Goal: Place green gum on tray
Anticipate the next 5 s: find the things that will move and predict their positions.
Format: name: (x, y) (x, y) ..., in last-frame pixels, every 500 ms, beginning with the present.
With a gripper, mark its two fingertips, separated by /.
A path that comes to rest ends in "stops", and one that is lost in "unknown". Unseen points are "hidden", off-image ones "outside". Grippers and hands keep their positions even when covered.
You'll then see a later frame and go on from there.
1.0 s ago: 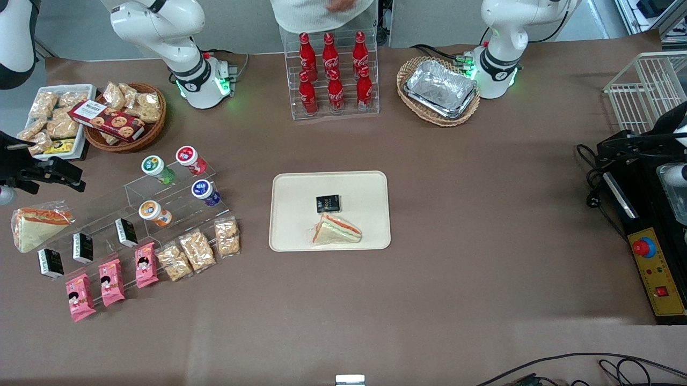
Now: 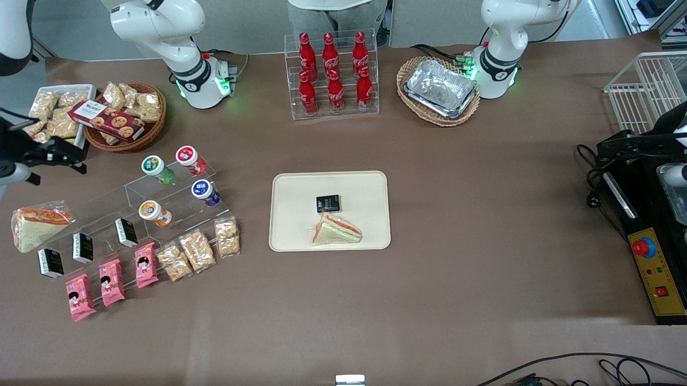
green gum bottle: (158, 168) (158, 168) (158, 168) (158, 168) (158, 168) (158, 168) (140, 163) (111, 155) (108, 152) (189, 149) (249, 166)
gripper: (43, 181)/(85, 171) (92, 170)/(126, 160) (118, 171)/(150, 162) (129, 173)/(160, 164) (137, 174)/(167, 166) (143, 174)/(168, 167) (145, 174)/(164, 169) (102, 159)/(124, 153) (84, 152)/(108, 146) (173, 143)/(196, 143) (252, 164)/(271, 168)

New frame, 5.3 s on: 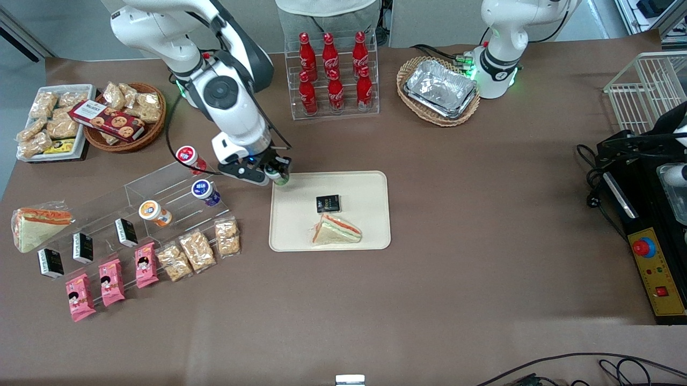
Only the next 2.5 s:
green gum bottle: (278, 177) (285, 189) stops
gripper: (268, 171)/(285, 176) (278, 189)/(294, 194) (277, 189)/(298, 196) (264, 191)/(291, 199) (230, 172)/(265, 178) (138, 162)/(180, 161)

